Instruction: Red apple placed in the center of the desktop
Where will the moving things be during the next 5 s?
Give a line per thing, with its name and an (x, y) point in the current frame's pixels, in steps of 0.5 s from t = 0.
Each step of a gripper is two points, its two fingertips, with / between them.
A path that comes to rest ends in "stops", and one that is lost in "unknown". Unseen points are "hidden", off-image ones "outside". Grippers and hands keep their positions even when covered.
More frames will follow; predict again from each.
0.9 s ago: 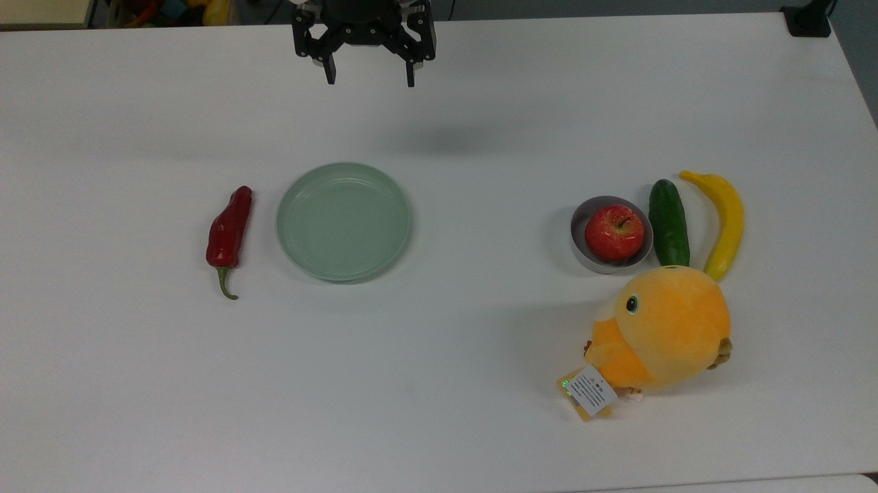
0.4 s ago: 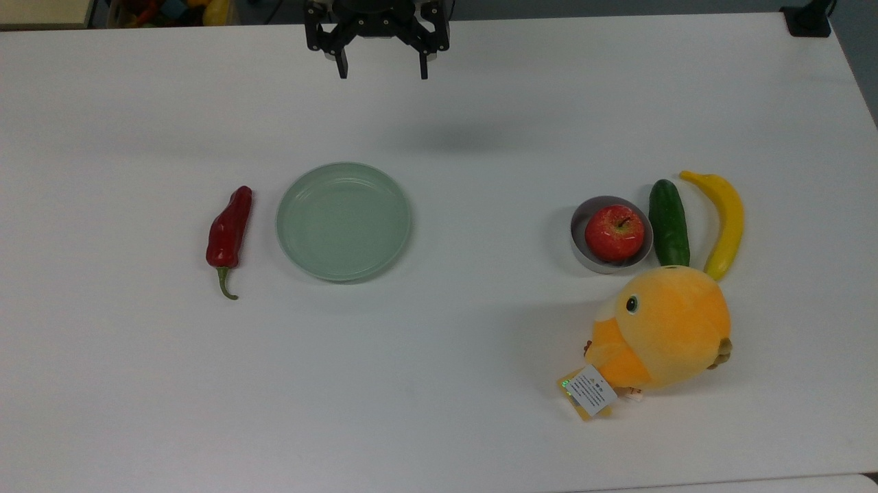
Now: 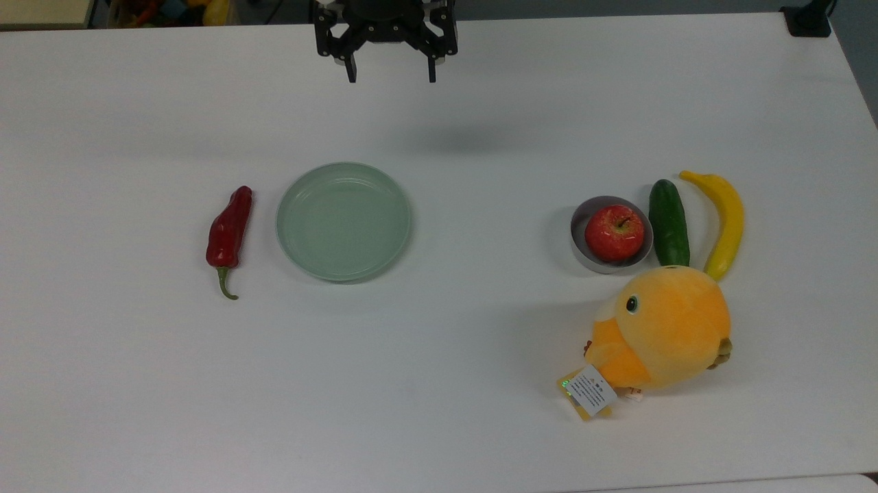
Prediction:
red apple: (615, 234) (615, 234) (615, 234) (615, 234) (615, 234) (615, 234) (617, 236) (621, 238) (613, 216) (553, 193) (506, 183)
gripper: (356, 78)/(429, 78) (428, 108)/(498, 100) (525, 129)/(588, 110) (571, 185)/(631, 163) (576, 227)/(632, 205) (593, 227)/(647, 204) (602, 244)/(643, 224) (605, 244)/(644, 228) (612, 223)/(655, 206) (539, 201)/(584, 189) (484, 186)/(528, 177)

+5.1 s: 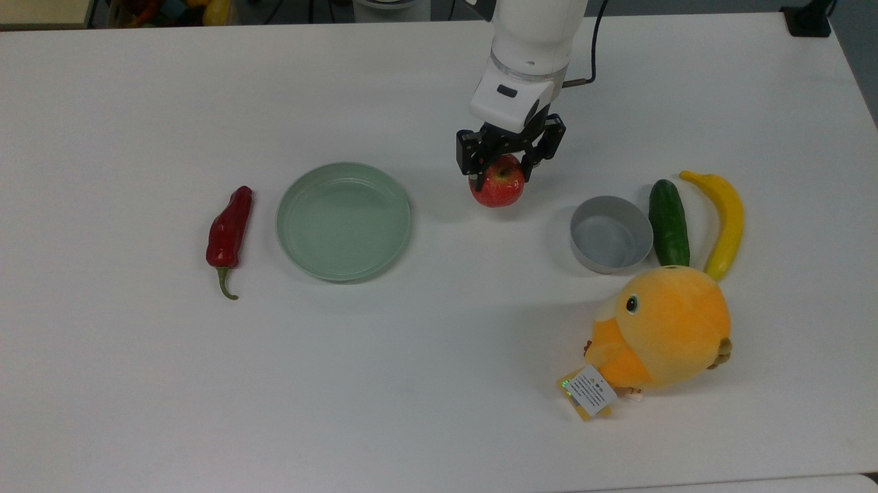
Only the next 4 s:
red apple: (497, 181) (471, 182) (455, 187) (446, 186) stops
gripper: (480, 184)/(523, 176) (455, 185)/(497, 178) (430, 186)/(486, 178) (420, 179)/(476, 172) (386, 134)/(451, 133) (332, 70)/(404, 80) (306, 46)/(380, 51) (307, 47)/(382, 51) (337, 55)/(411, 53)

